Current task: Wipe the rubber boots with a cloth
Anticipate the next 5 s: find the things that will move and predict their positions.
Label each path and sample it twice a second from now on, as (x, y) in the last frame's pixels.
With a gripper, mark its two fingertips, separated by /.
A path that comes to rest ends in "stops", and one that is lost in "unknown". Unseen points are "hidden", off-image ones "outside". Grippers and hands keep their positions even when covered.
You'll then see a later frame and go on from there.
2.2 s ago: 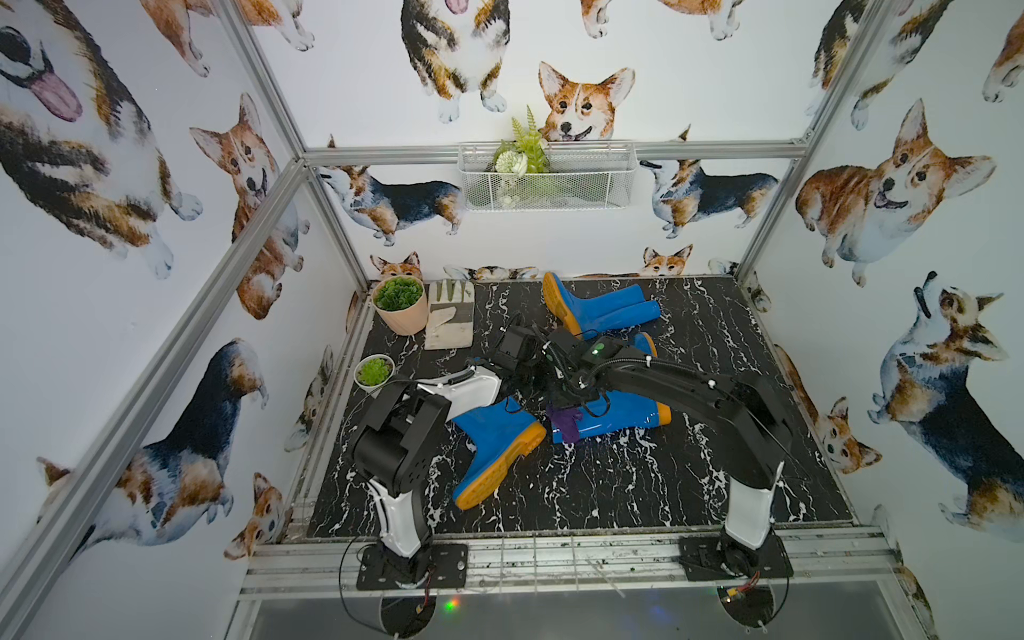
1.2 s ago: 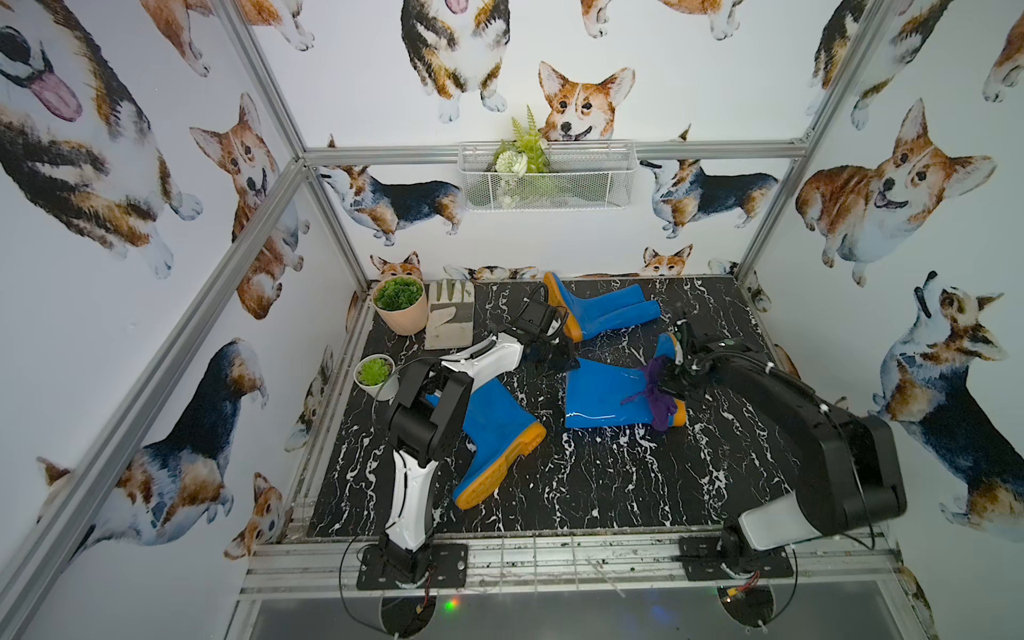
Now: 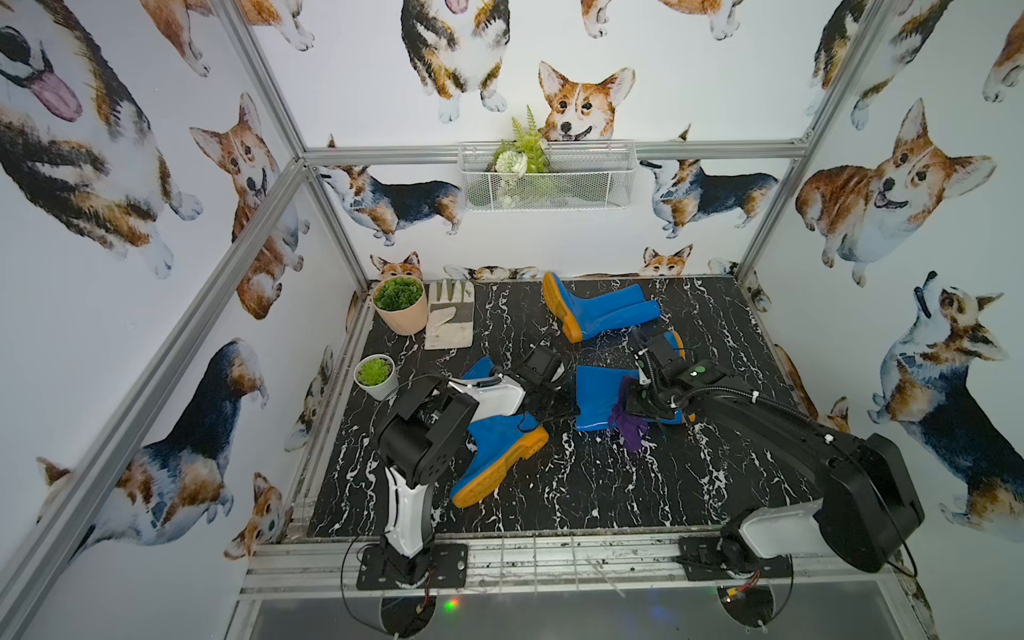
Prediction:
blue rubber boot with orange sole: (638, 394) (638, 389) (634, 384) (635, 382) (638, 384) (632, 375) (629, 368) (628, 365) (627, 368) (627, 375) (619, 392)
purple cloth: (630, 418) (603, 398) (651, 402) (600, 403) (669, 402) (665, 413) (649, 415) (625, 402) (644, 393) (691, 393) (680, 388)
left gripper: (574, 395)/(570, 411) (576, 387)/(573, 400) (579, 384)/(576, 394) (581, 382)/(578, 392) (587, 384)/(584, 392) (590, 375)/(587, 382) (593, 369)/(589, 375) (592, 368)/(589, 374) (588, 371)/(585, 377) (581, 378)/(578, 385) (568, 387)/(565, 393)
right gripper: (627, 402)/(630, 408) (602, 387)/(605, 394) (646, 386)/(650, 392) (590, 389)/(594, 395) (662, 386)/(666, 392) (659, 400)/(664, 404) (645, 406)/(650, 407) (620, 399)/(625, 396) (638, 393)/(643, 389) (686, 388)/(691, 387) (677, 368)/(680, 374)

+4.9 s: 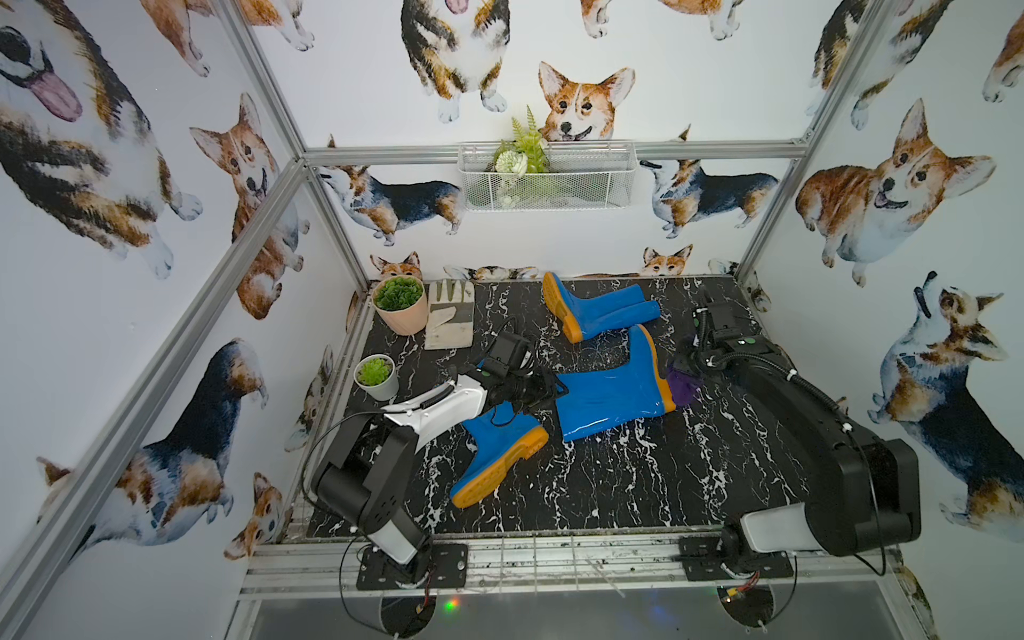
purple cloth: (682, 384) (675, 405) (659, 412) (630, 374) (640, 362) (629, 382) (645, 373) (656, 362) (637, 438) (659, 379) (649, 386)
right gripper: (678, 365)/(682, 371) (670, 382)/(675, 387) (653, 391)/(659, 397) (621, 359)/(628, 363) (633, 345)/(639, 348) (619, 365)/(626, 368) (632, 350)/(638, 355) (648, 338)/(654, 342) (629, 421)/(635, 426) (658, 362)/(662, 368) (650, 371)/(654, 377)

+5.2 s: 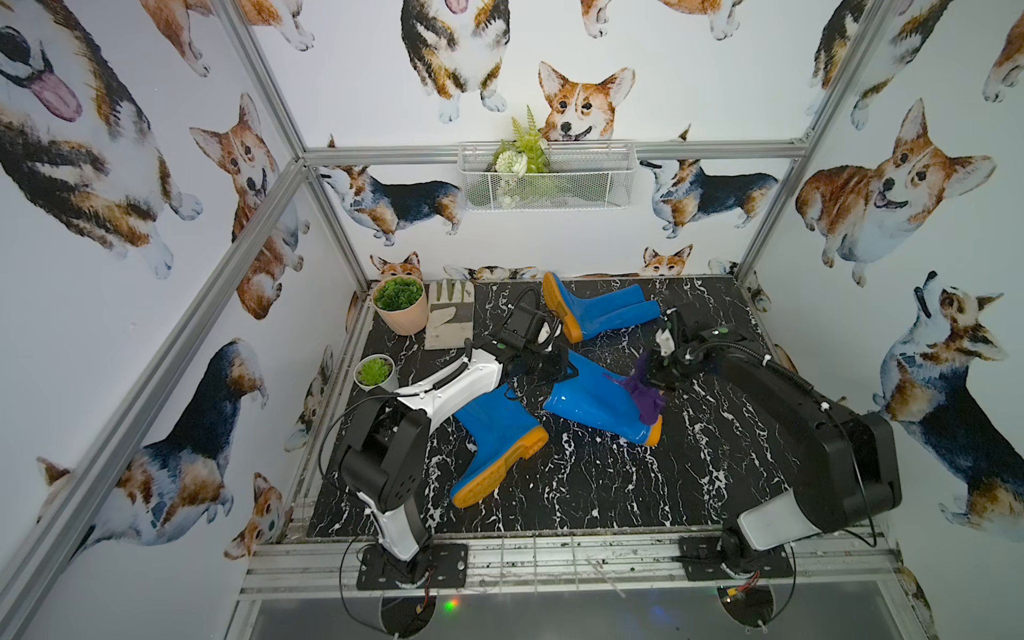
blue rubber boot with orange sole: (610, 398) (610, 397) (606, 390) (589, 365) (571, 339) (518, 315) (499, 294) stops
purple cloth: (645, 389) (674, 384) (698, 385) (698, 406) (698, 428) stops
left gripper: (579, 370)/(576, 376) (592, 363)/(588, 370) (599, 354)/(596, 360) (585, 331)/(582, 338) (571, 309)/(568, 315) (522, 278)/(518, 285) (502, 264)/(499, 270) (501, 267)/(498, 274) (501, 266)/(498, 272) (493, 264)/(488, 275) (500, 259)/(494, 270)
right gripper: (646, 374)/(651, 381) (674, 369)/(678, 375) (689, 365)/(693, 374) (656, 369)/(662, 386) (623, 372)/(630, 399) (536, 330)/(544, 350) (514, 310)/(522, 326) (512, 314)/(522, 326) (507, 312)/(515, 323) (544, 298)/(552, 309) (565, 310)/(575, 324)

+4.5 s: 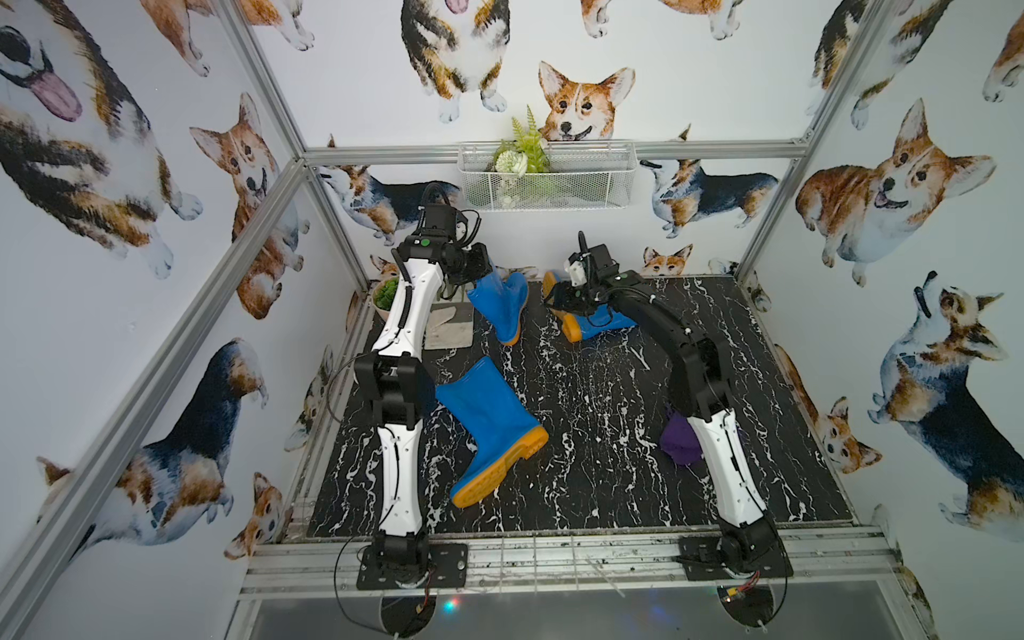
blue rubber boot with orange sole: (595, 309) (595, 309) (595, 309) (594, 305) (597, 329) (595, 379) (599, 401) (601, 406) (603, 406) (620, 408) (627, 409)
purple cloth: (698, 429) (698, 429) (698, 429) (698, 429) (698, 429) (698, 429) (698, 429) (692, 428) (689, 423) (662, 406) (616, 411)
left gripper: (493, 264)/(488, 275) (500, 259)/(494, 270) (506, 255)/(499, 267) (500, 259)/(494, 272) (491, 274)/(485, 287) (488, 323)/(482, 338) (501, 374)/(488, 391) (545, 384)/(534, 404) (564, 388)/(557, 409) (591, 394)/(586, 415) (590, 400)/(586, 421)
right gripper: (544, 298)/(552, 309) (565, 310)/(575, 324) (582, 326)/(597, 342) (574, 326)/(590, 344) (567, 334)/(576, 351) (566, 365)/(568, 382) (649, 378)/(656, 406) (685, 394)/(695, 420) (693, 407)/(700, 420) (670, 404)/(674, 412) (619, 399)/(622, 406)

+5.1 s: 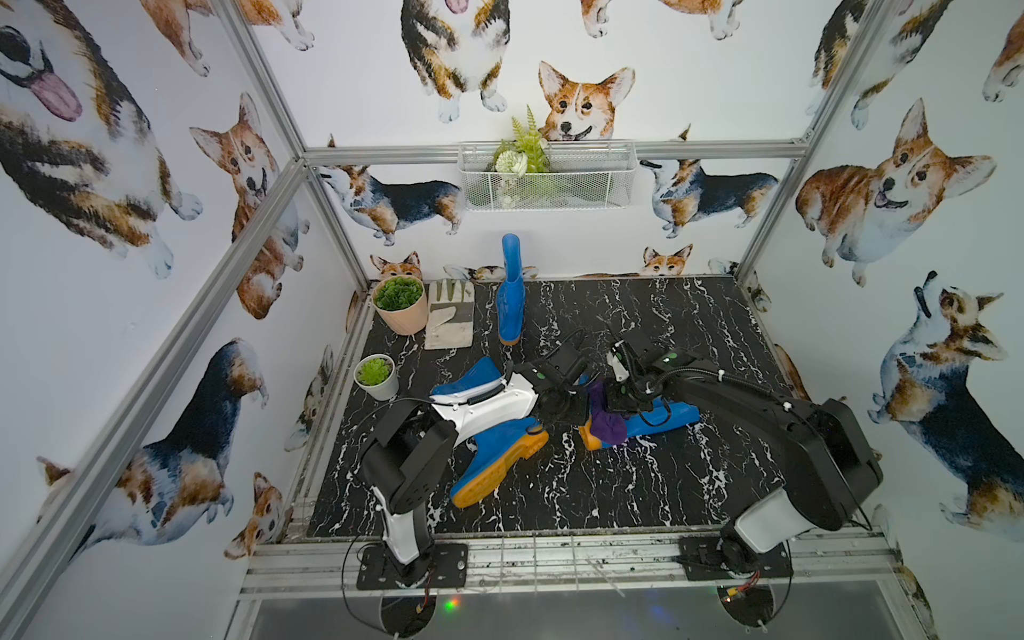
purple cloth: (606, 413) (610, 413) (620, 425) (617, 424) (646, 411) (626, 406) (659, 401) (614, 404) (647, 402) (625, 420) (629, 414)
right gripper: (608, 398)/(611, 405) (609, 402)/(614, 409) (619, 418)/(624, 424) (611, 412)/(616, 418) (641, 394)/(648, 399) (622, 391)/(628, 396) (656, 387)/(662, 391) (610, 389)/(616, 394) (652, 388)/(657, 395) (628, 411)/(633, 417) (633, 402)/(638, 409)

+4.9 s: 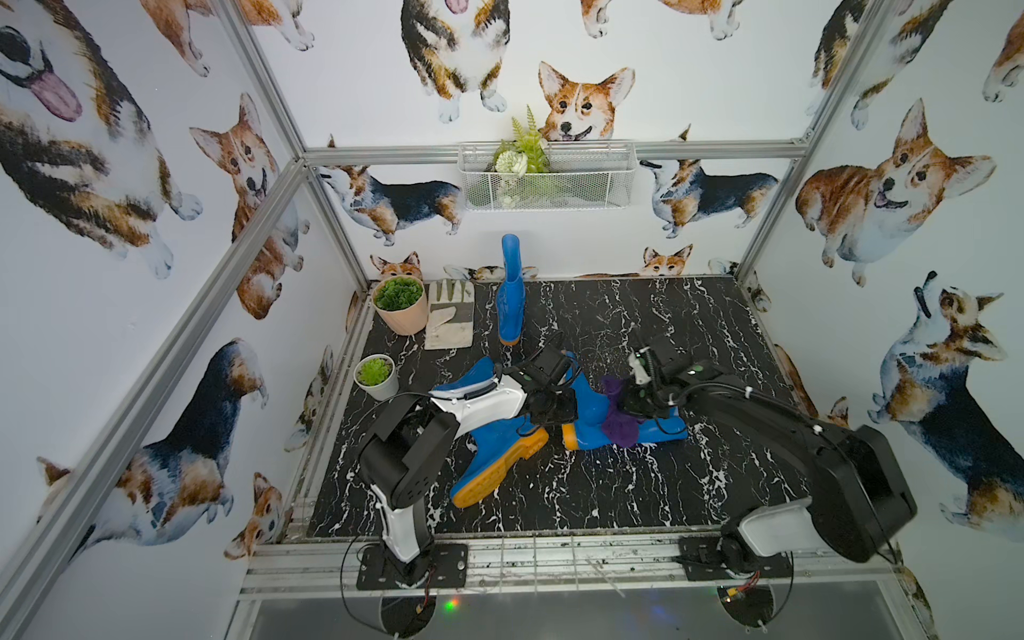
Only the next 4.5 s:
purple cloth: (621, 413) (662, 418) (602, 428) (652, 424) (610, 428) (672, 417) (671, 419) (645, 424) (628, 413) (613, 398)
right gripper: (624, 402)/(629, 408) (669, 405)/(674, 411) (598, 413)/(603, 419) (656, 411)/(660, 417) (611, 413)/(616, 420) (678, 405)/(683, 412) (674, 406)/(678, 413) (642, 410)/(646, 417) (624, 407)/(628, 409) (609, 401)/(614, 399)

